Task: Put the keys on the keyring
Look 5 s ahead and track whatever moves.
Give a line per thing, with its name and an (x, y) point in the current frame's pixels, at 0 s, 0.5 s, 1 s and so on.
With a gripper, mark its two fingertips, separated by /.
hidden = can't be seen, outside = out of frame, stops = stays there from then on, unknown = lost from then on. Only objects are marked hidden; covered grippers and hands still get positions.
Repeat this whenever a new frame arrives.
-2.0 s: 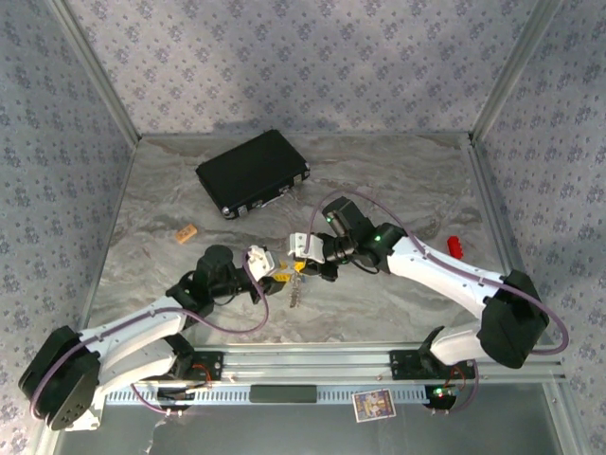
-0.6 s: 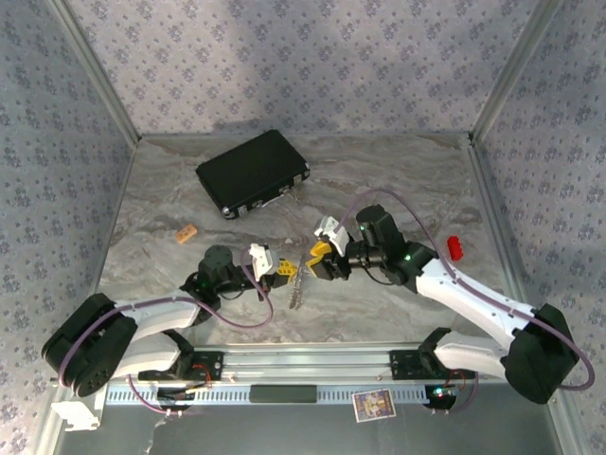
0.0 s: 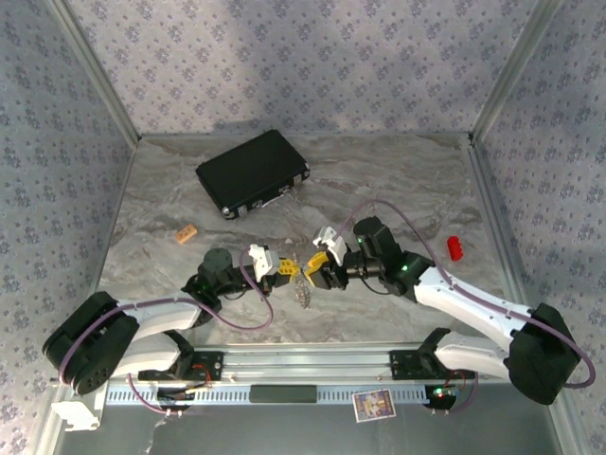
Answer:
robot's right gripper: (306, 274)/(309, 265) (306, 277)/(309, 270) (306, 277)/(310, 266) (320, 281)/(325, 271) (305, 282)/(309, 271) (304, 273)/(305, 271) (303, 278)/(303, 278) (309, 280)/(312, 268) (305, 272)/(307, 264) (303, 269)/(303, 265) (301, 270)/(301, 269)

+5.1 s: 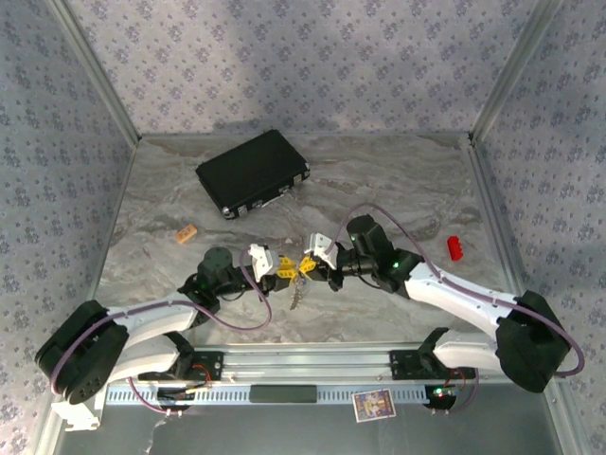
robot's right gripper: (301, 269)/(301, 268) (301, 273)/(301, 273) (300, 276)/(300, 268) (303, 274)/(304, 266) (302, 270)/(302, 270) (303, 271)/(303, 271) (301, 274)/(301, 274) (312, 280)/(314, 269) (310, 289)/(311, 278) (305, 282)/(306, 279) (305, 283)/(305, 282)

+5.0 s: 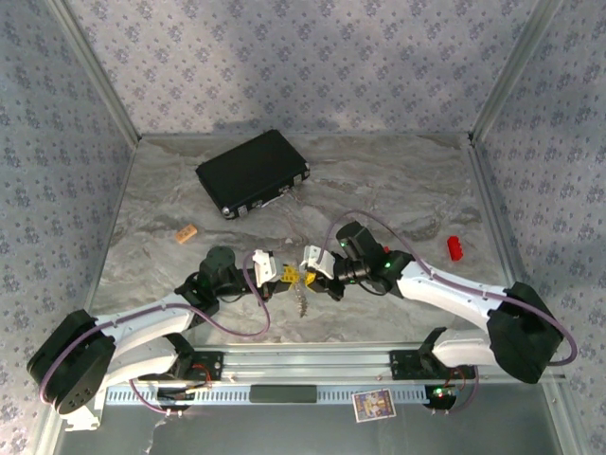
robot's right gripper: (305, 283)/(305, 282) (312, 280)/(314, 270) (304, 279)/(305, 271) stops

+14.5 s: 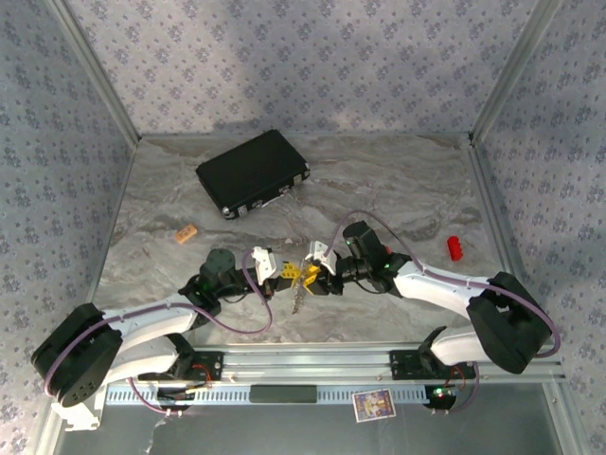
large metal keyring disc: (301, 285) (301, 286) (300, 286) (300, 286) (301, 286) (301, 286) (302, 285) (303, 281) (298, 273) (264, 261) (256, 265)
key with blue tag: (305, 282) (305, 280) (304, 279) (304, 279) (305, 279) (305, 279) (306, 277) (308, 274) (305, 269) (279, 261) hidden
robot's left gripper: (300, 272)/(300, 272) (299, 272)/(299, 272) (299, 272)/(299, 272) (299, 273)/(299, 273) (299, 273)/(299, 273) (299, 273)/(299, 273) (299, 273)/(299, 273) (299, 272)/(299, 272) (281, 245)/(291, 264) (196, 231)/(221, 236) (187, 235)/(215, 235)
robot's right gripper: (302, 284)/(303, 277) (305, 282)/(305, 282) (306, 277)/(306, 276) (311, 275)/(311, 274) (309, 282)/(309, 282) (308, 278)/(308, 278) (309, 271)/(309, 271) (310, 268)/(310, 268) (310, 257)/(310, 257) (262, 248)/(262, 248) (266, 259)/(266, 259)

